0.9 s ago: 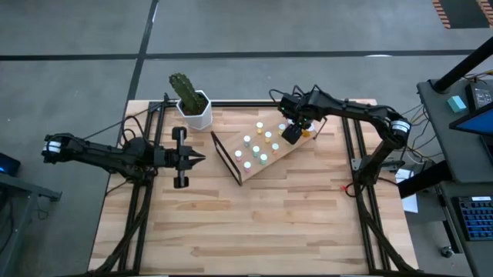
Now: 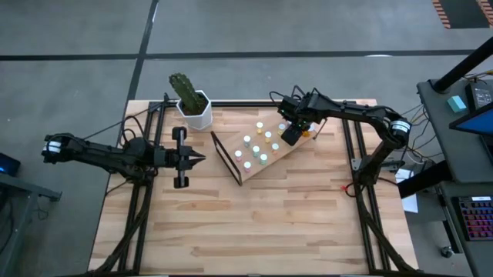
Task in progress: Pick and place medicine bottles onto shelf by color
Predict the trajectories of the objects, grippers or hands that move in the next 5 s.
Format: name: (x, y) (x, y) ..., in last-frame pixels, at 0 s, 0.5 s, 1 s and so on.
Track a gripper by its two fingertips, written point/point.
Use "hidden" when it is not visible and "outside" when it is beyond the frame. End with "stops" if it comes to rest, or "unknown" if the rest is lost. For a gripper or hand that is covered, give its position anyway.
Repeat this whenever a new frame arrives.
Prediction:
robot's left gripper: (205, 157)/(205, 157) (205, 157)/(205, 157) (205, 157)/(205, 157) (210, 174)/(210, 174) (200, 170)/(200, 170) (189, 168)/(189, 168) (191, 171)/(191, 171) stops
robot's right gripper: (295, 131)/(298, 128) (295, 132)/(298, 129) (294, 133)/(299, 127) (275, 148)/(277, 139) (286, 159)/(287, 151) (301, 159)/(301, 152) (307, 160)/(307, 154) (308, 160)/(308, 154) (309, 157)/(310, 151) (305, 152)/(307, 146) (305, 150)/(307, 145)

